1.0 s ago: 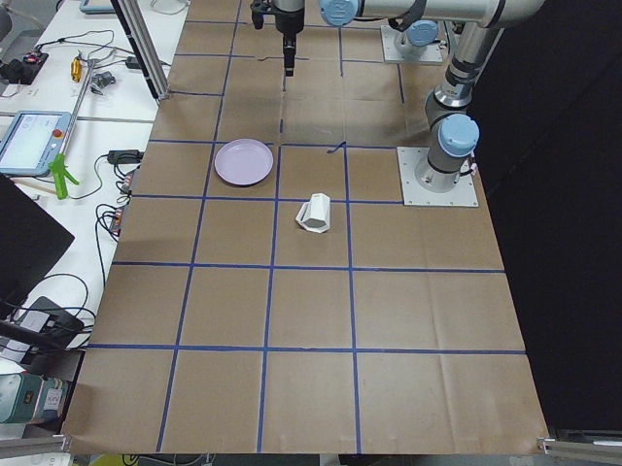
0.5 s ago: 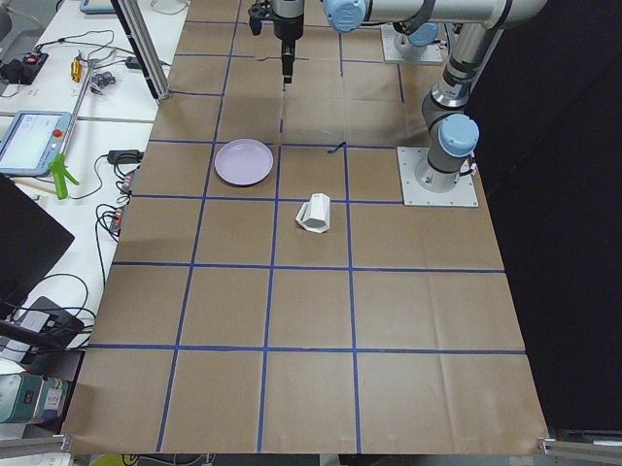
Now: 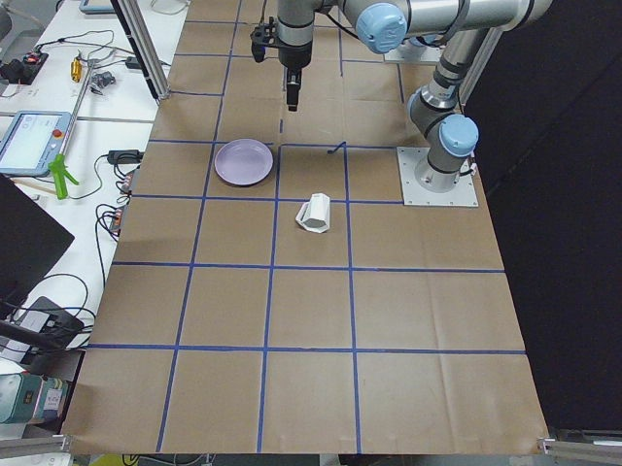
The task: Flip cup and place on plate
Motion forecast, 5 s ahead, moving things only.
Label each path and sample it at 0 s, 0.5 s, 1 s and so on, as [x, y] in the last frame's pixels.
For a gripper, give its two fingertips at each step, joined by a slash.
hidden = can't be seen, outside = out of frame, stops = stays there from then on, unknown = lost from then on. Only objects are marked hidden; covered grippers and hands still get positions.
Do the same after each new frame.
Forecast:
white faceted cup: [314, 213] [314, 213] [314, 213] [314, 213] [314, 213] [314, 213] [314, 213] [308, 205] [295, 188] [282, 171] [267, 159]
black robot gripper: [293, 111]/[293, 105] [311, 166]/[313, 159] [324, 210]/[328, 202] [323, 220]/[328, 212] [321, 227]/[328, 219] [320, 223]/[326, 214] [319, 218]/[323, 208] [312, 209]/[314, 199] [296, 196]/[296, 186] [281, 182]/[279, 173] [268, 164]/[263, 156]

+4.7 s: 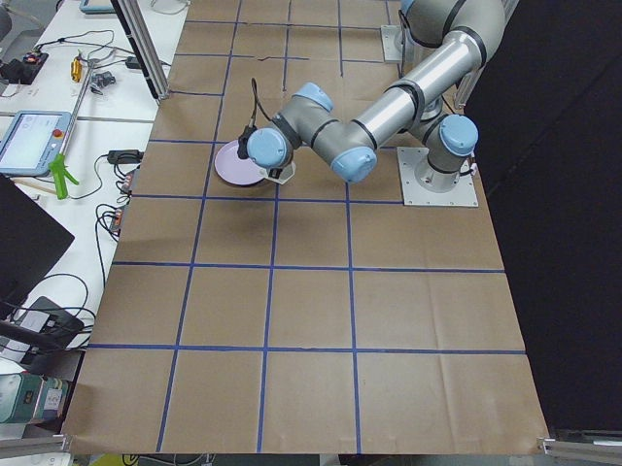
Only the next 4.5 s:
white faceted cup: [278, 166] [262, 156] [245, 146] [247, 149] [249, 152] stops
black robot gripper: [276, 178]/[273, 169] [265, 158]/[258, 150] [253, 138]/[243, 130] [253, 140]/[244, 132] [253, 144]/[245, 136] [254, 135]/[247, 128] [261, 114]/[254, 106] [273, 91]/[268, 83] [281, 77]/[277, 68] [283, 76]/[279, 67]

